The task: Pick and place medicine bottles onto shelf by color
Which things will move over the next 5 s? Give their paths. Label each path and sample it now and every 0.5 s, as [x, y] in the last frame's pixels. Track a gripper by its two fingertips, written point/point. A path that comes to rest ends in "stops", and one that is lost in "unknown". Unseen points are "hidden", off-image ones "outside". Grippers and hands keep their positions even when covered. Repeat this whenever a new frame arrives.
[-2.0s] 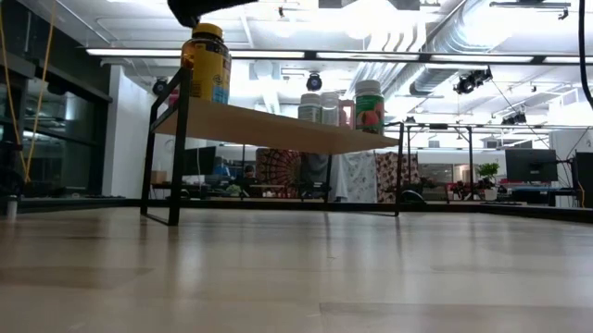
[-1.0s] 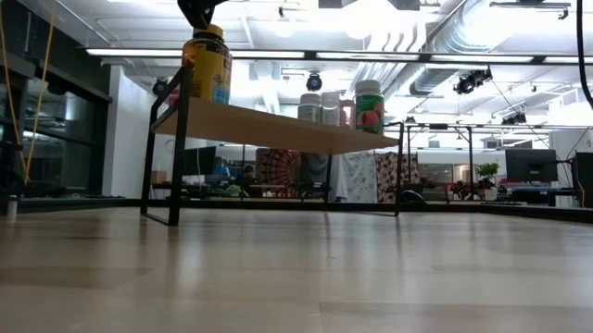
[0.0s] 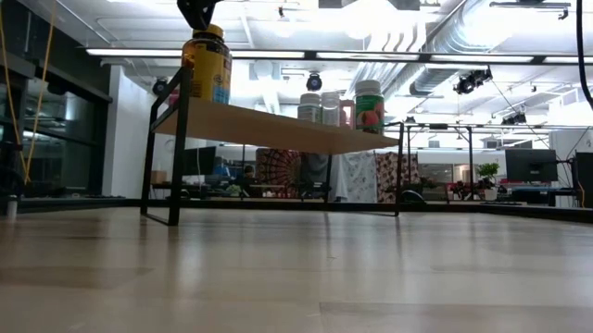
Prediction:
robot's right gripper: outside outside outside/[349, 3] outside/[351, 10] outside outside outside outside outside outside outside

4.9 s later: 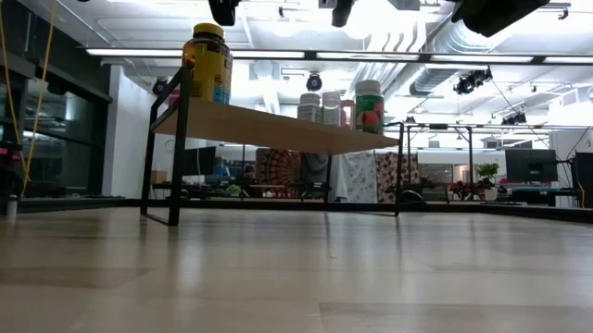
orange pill bottle: hidden hidden hidden [282, 29] [300, 85] [303, 99] stops
robot's right gripper: outside outside outside [270, 10]/[280, 29] [286, 71]/[302, 78] [288, 89]/[304, 95] [288, 94]/[304, 99] [289, 100]/[304, 106] [286, 103]/[311, 110] [288, 85]/[312, 90] [314, 57]/[339, 58]

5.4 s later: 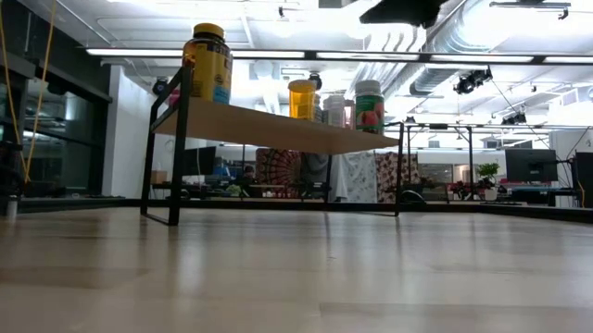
robot's left gripper: outside outside outside [58, 3]/outside [21, 29]/outside [13, 110]/outside [38, 121]/outside [67, 23]/outside outside outside outside
robot's right gripper: [350, 3]/[358, 25] outside outside outside outside outside outside outside outside outside outside

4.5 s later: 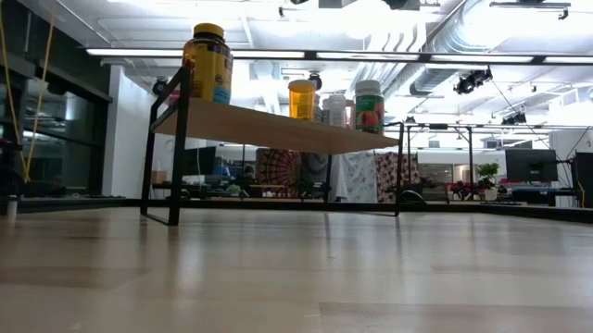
green bottle with green cap: hidden hidden [303, 13] [300, 5] [297, 9] [316, 28] [331, 39] [333, 54] [328, 67] [322, 79] [319, 85]
robot's right gripper: outside outside [287, 24]/[297, 39] [283, 16]/[295, 29] [285, 17]/[293, 27] [301, 36]/[307, 42] [326, 55]/[331, 61] [321, 58]/[332, 69] [310, 73]/[323, 84] [306, 87]/[321, 98] [308, 86]/[322, 97]

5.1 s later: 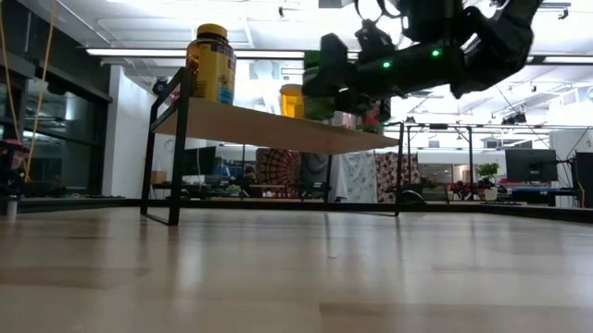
green bottle with green cap: [319, 86] [309, 91] stops
robot's right gripper: [304, 91]/[319, 102] [294, 94]/[312, 103] [295, 100]/[313, 108] [294, 102]/[313, 112] [287, 100]/[315, 112] [295, 94]/[325, 102] [298, 68]/[321, 87] outside/[348, 41] outside/[379, 57] outside outside

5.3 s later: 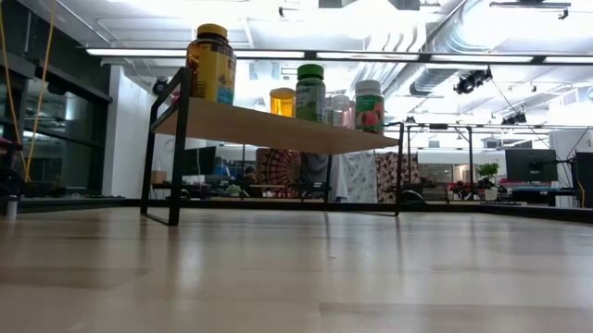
pink medicine bottle: hidden hidden hidden hidden hidden hidden [429, 54] [392, 36] [368, 17] [358, 22] [345, 28]
robot's left gripper: outside outside outside outside outside outside [317, 19]/outside [355, 64]/[352, 20] [362, 52]/[359, 5] [361, 52]/[362, 19] [360, 53]/[362, 32]
robot's right gripper: outside outside outside outside outside [480, 40]/[472, 67] [436, 35]/[429, 59] [401, 30]/[395, 49] [375, 8]/[371, 27] [367, 16]/[364, 34] [353, 21]/[351, 38]

